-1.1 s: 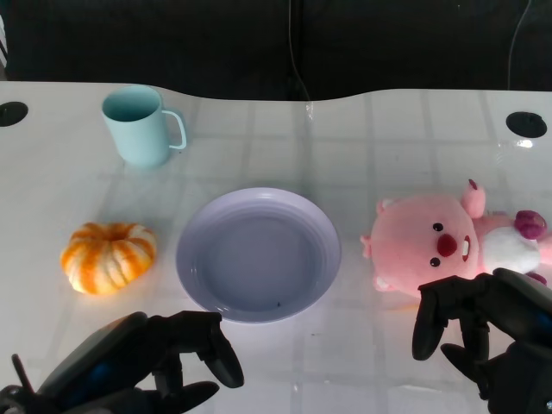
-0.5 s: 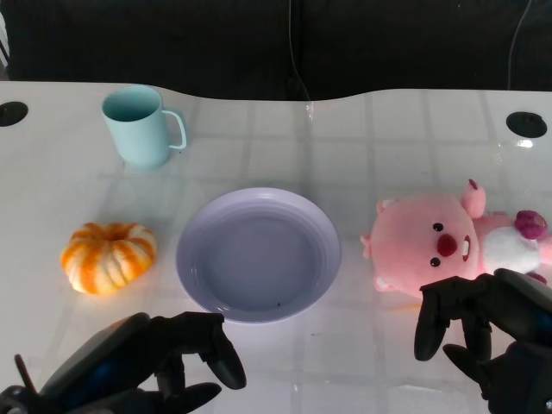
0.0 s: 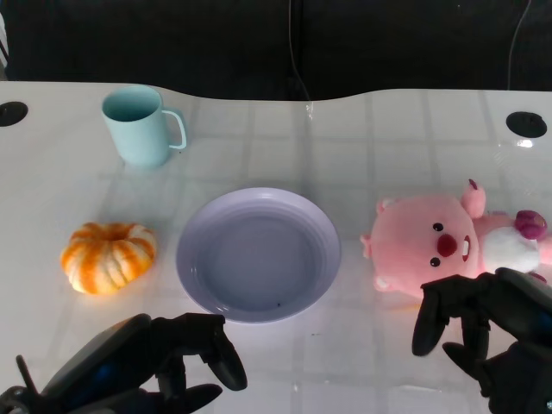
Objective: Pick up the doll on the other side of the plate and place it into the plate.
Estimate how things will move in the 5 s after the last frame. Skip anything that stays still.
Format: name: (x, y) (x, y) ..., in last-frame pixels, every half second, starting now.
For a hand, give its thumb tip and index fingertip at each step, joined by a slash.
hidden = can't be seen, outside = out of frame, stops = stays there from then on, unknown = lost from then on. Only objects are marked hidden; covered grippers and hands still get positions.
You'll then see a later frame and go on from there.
pink plush doll: (455, 248) (455, 248) (455, 248) (455, 248) (455, 246) (452, 231) (443, 219) (436, 196) (355, 193) (276, 206) (237, 225)
left robot hand: (220, 389)/(241, 387) (221, 389)/(241, 387) (221, 386)/(241, 384) (220, 386)/(241, 385) (220, 387)/(241, 385) (220, 389)/(242, 387) (223, 395)/(243, 394) (223, 397)/(242, 396) (223, 399)/(243, 399) (227, 402)/(246, 403) (230, 403)/(250, 406)
right robot hand: (444, 346)/(418, 353) (440, 311)/(411, 248) (462, 304)/(448, 202) (482, 298)/(473, 198) (487, 288)/(478, 210) (488, 269)/(473, 209) (487, 249)/(467, 199) (481, 221)/(465, 173) (405, 209)/(388, 161) (328, 213)/(308, 169) (295, 229)/(268, 178)

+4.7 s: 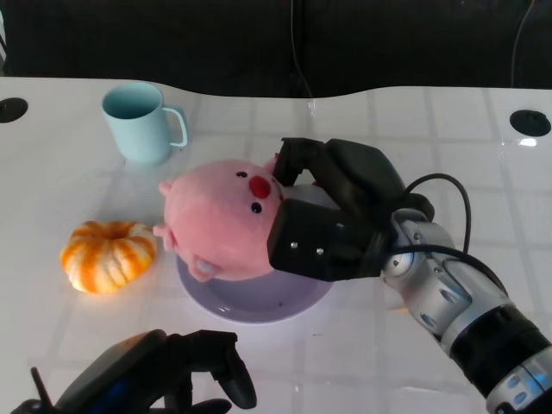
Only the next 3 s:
pink plush doll: (251, 216) (225, 233) stops
right robot hand: (301, 219)/(281, 179) (290, 238)/(257, 178) (284, 247)/(260, 161) (324, 264)/(294, 177) (384, 301)/(358, 268) (437, 334)/(414, 345) (455, 349)/(436, 360)

